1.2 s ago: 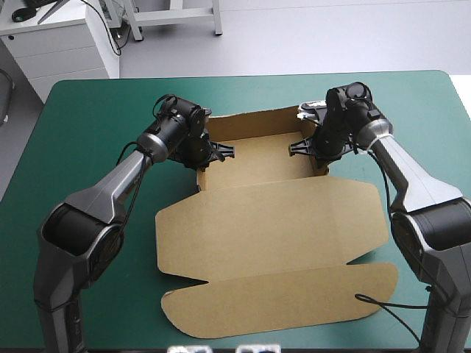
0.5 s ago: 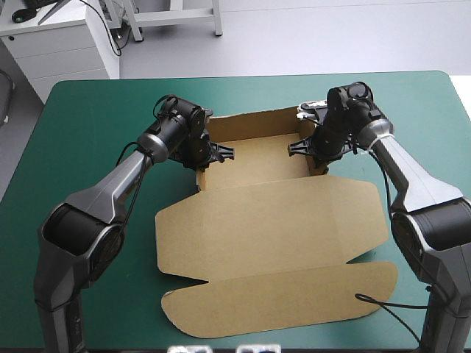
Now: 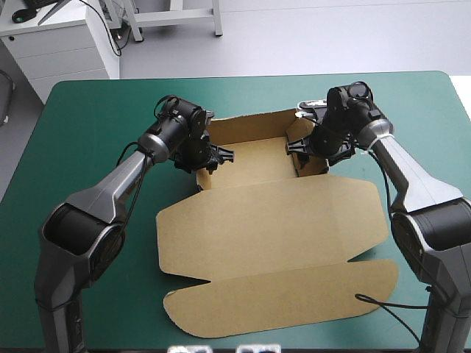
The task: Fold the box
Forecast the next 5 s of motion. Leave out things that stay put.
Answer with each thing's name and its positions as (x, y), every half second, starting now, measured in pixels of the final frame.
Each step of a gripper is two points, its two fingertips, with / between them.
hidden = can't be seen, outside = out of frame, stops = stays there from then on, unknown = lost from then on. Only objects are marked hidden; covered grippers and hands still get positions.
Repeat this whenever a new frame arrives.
brown cardboard box: (271, 223) (271, 223) (271, 223) (271, 223) (270, 223) (269, 225) (355, 149) (395, 166) (400, 173) stops
left gripper: (188, 173)/(211, 173) (179, 131)/(218, 130) (159, 124)/(206, 128) (131, 185)/(161, 217) (112, 256)/(123, 301) (101, 282)/(108, 337) stops
right gripper: (302, 166)/(331, 164) (301, 137)/(336, 134) (307, 138)/(342, 133) (309, 155)/(341, 150) (307, 164)/(331, 161) (313, 168)/(319, 167) (422, 103)/(428, 103) (463, 130)/(464, 131) (460, 144)/(470, 149) outside (420, 78)/(453, 61)

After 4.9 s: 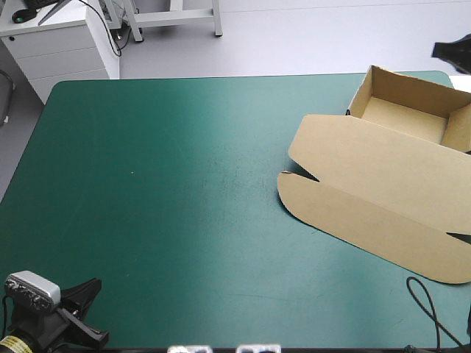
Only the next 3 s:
right gripper: (434, 53)/(470, 40) (381, 143)/(405, 113) (385, 227)/(414, 191) (400, 282)/(436, 245) (405, 303)/(441, 264) (401, 304)/(435, 265) (399, 303)/(433, 263)

